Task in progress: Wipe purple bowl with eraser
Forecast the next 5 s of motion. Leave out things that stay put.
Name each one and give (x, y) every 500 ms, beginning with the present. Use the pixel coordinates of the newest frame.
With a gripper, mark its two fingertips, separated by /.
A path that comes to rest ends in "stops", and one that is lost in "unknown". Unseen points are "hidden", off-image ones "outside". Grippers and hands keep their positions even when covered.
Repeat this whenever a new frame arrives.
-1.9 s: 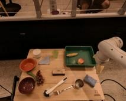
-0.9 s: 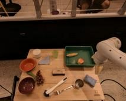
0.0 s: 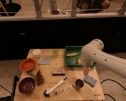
robot's right gripper: (86, 74)/(81, 59) (81, 74)/(75, 60) (78, 74)/(72, 61) (74, 74)/(68, 61) (71, 74)/(64, 61) (69, 74)/(61, 62) (67, 75)/(60, 63) (66, 75)/(58, 64) (66, 76)/(58, 65) (65, 77)/(57, 66) (65, 77)/(57, 67)

